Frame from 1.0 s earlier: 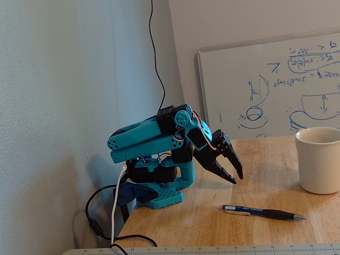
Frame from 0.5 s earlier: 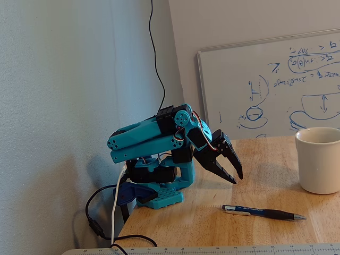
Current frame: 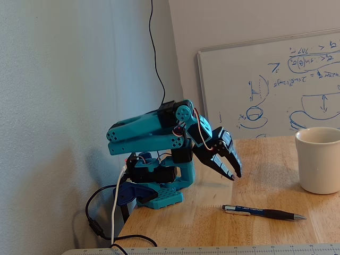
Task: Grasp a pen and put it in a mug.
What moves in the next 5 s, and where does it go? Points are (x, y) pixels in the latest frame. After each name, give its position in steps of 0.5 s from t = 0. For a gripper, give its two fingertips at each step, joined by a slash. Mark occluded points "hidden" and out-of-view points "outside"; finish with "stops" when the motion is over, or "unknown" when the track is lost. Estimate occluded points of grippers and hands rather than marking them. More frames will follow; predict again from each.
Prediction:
blue and black pen: (264, 213) (264, 213) (264, 213) (264, 213) (267, 208) (279, 184) (305, 109) (297, 89) (306, 95) (315, 100) (322, 118)
black robot gripper: (234, 180)/(240, 177) (257, 177)/(258, 175) (256, 212)/(261, 202) (256, 218)/(261, 207) (259, 211)/(262, 207) (271, 190)/(273, 185) (302, 117)/(303, 115) (299, 97)/(300, 96) (308, 103)/(308, 101) (316, 109)/(317, 107) (318, 118)/(317, 117)

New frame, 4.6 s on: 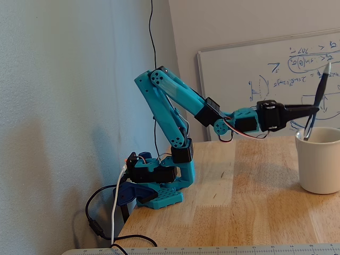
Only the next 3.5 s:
blue and black pen: (317, 101) (323, 122) (329, 142) stops
black robot gripper: (318, 110)/(318, 108) (318, 121)/(317, 119) (318, 131)/(316, 130) (288, 142)/(290, 138) (260, 156)/(266, 151) (242, 183)/(249, 178) (239, 188)/(242, 185) (239, 189)/(242, 185)

